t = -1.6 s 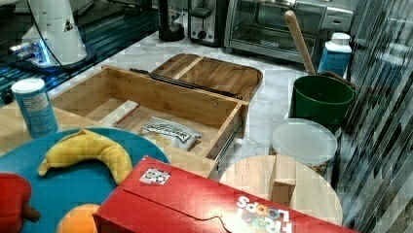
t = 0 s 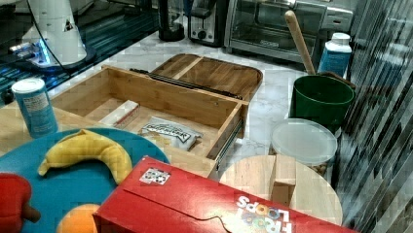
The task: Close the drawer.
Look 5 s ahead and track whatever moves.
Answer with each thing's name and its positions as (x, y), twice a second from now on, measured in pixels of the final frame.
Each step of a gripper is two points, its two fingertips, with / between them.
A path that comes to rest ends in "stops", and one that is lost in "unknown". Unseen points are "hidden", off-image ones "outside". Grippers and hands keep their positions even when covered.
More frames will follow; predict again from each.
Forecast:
wooden drawer with black handle: (155, 118) (155, 118) (155, 118) (155, 118) (155, 118) (154, 119) (146, 128) (134, 142) (112, 167) (103, 178) (103, 178)
robot gripper: outside outside (219, 49)/(223, 50) (212, 58)/(215, 59) (200, 73)/(203, 74) (187, 87)/(191, 87) (176, 94)/(180, 95) (169, 105)/(174, 106) (154, 128)/(159, 130) (147, 138)/(152, 139) (145, 137)/(150, 139)

